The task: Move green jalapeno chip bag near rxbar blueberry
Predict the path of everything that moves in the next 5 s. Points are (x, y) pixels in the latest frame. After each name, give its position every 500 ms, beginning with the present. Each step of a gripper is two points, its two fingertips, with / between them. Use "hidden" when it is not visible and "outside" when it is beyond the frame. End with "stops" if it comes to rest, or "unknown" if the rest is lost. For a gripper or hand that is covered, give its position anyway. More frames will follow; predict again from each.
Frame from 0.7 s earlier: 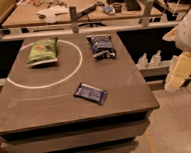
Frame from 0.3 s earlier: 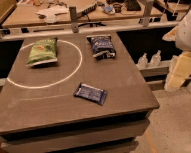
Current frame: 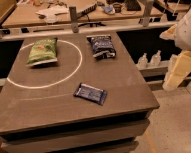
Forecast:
robot gripper with yellow fingers: (167, 88)/(161, 36) (146, 79)/(142, 31) (131, 75)/(130, 29) (119, 73)/(121, 29) (103, 70)/(110, 32) (84, 67)/(99, 35) (65, 65)/(88, 38) (60, 64)/(84, 38) (55, 63)/(79, 38) (46, 66)/(70, 42) (42, 66)/(64, 45)

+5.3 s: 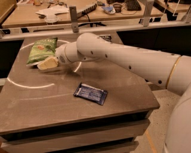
green jalapeno chip bag: (44, 52) (45, 52) (46, 51) (49, 53) (56, 59) (63, 64) (71, 66) (73, 65) (74, 67) stops
robot gripper with yellow fingers: (39, 67)/(61, 47) (42, 63)/(57, 50) (46, 60)/(54, 52) (50, 60)/(55, 56) (58, 67)/(62, 61) (65, 72)/(70, 66) (72, 77)/(77, 71) (73, 77)/(78, 70) (71, 84)/(91, 59) (77, 83)/(104, 54) (92, 73)/(128, 47)

